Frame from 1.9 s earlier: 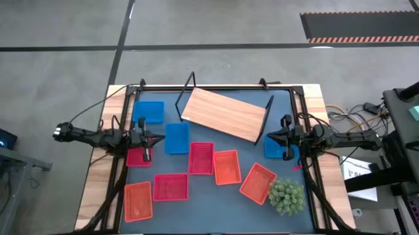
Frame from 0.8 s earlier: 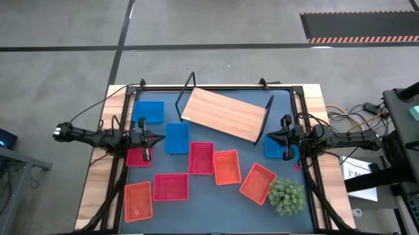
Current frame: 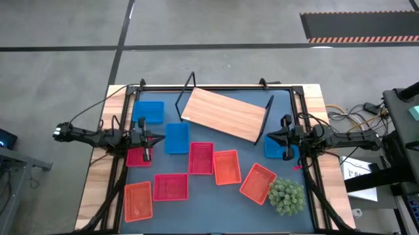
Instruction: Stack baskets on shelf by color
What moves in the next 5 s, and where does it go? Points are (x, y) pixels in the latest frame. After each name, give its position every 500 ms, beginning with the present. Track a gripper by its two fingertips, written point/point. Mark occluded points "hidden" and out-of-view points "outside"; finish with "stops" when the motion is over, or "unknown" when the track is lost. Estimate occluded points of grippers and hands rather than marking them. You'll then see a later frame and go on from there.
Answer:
robot's left gripper: (165, 137)/(165, 137) (165, 137)/(165, 137) (165, 137)/(165, 137) (165, 137)/(165, 137) (165, 137)/(165, 137) (165, 137)/(165, 137) (165, 137)/(165, 137) (165, 137)/(165, 137) (159, 130)/(159, 130) stops
robot's right gripper: (265, 136)/(265, 136) (265, 136)/(265, 136) (265, 136)/(265, 136) (265, 136)/(265, 136) (265, 136)/(265, 136) (265, 136)/(265, 136) (265, 136)/(265, 136) (266, 135)/(266, 135) (268, 132)/(268, 132) (259, 134)/(259, 134) (230, 142)/(230, 142)

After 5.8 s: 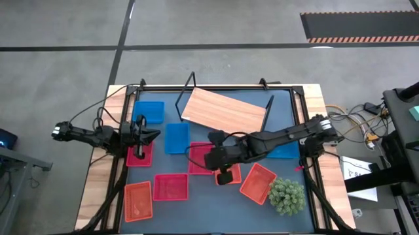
pink plastic basket: (201, 158) (201, 158) (201, 158) (201, 158) (201, 159) (200, 147) (200, 127) (200, 107) stops
robot's right gripper: (206, 159)/(206, 159) (199, 173)/(198, 167) (199, 179)/(199, 171) (200, 180)/(200, 172) (199, 177)/(199, 176) (198, 172)/(198, 172) (198, 142)/(198, 142) (195, 116)/(195, 116) (195, 116)/(195, 116) (199, 116)/(201, 111) (215, 113)/(216, 112)

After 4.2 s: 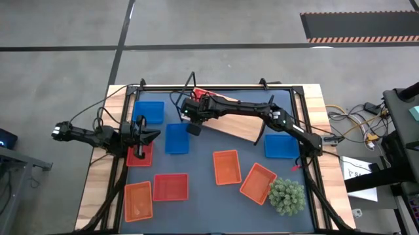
robot's right gripper: (195, 117)/(196, 115) (208, 115)/(210, 110) (214, 111)/(214, 111) (211, 108)/(211, 108) (212, 107)/(212, 107) (209, 135)/(209, 135) (210, 169)/(210, 169) (217, 178)/(217, 178) (223, 185)/(223, 182) (229, 189)/(228, 180) (227, 183)/(227, 182)

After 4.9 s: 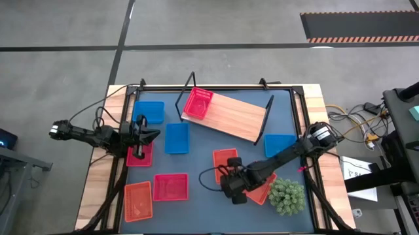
orange plastic basket: (227, 166) (218, 166) (220, 134) (225, 110) stops
robot's right gripper: (228, 184)/(227, 181) (219, 181)/(219, 181) (218, 147)/(218, 147) (219, 123)/(219, 123) (217, 124)/(217, 124) (217, 123)/(217, 121) (218, 123)/(219, 120) (211, 141)/(211, 139) (196, 167)/(196, 165) (193, 174)/(193, 173) (194, 171)/(194, 169)

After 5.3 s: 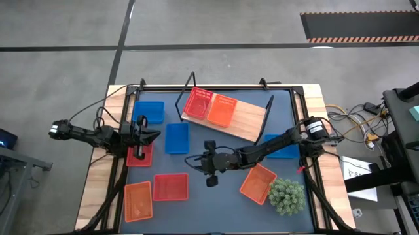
blue plastic basket: (177, 138) (177, 138) (177, 138) (176, 139) (179, 142) (193, 134) (216, 126) (232, 122) (245, 119) stops
robot's right gripper: (193, 166)/(193, 160) (181, 158)/(181, 150) (175, 156)/(175, 150) (174, 154)/(174, 153) (177, 158)/(177, 158) (192, 150)/(192, 150) (211, 141)/(211, 141) (235, 131)/(235, 131) stops

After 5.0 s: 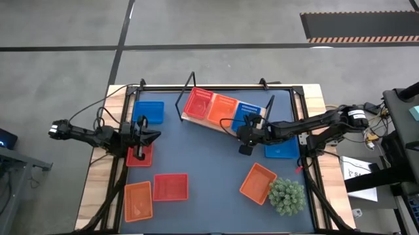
robot's right gripper: (238, 131)/(238, 131) (239, 129)/(239, 128) (239, 129)/(240, 125) (242, 129)/(243, 126) (237, 125)/(237, 125) (247, 128)/(247, 128) (250, 129)/(250, 129) (253, 130)/(253, 130) (253, 130)/(253, 130) (242, 125)/(242, 125) (235, 126)/(235, 126)

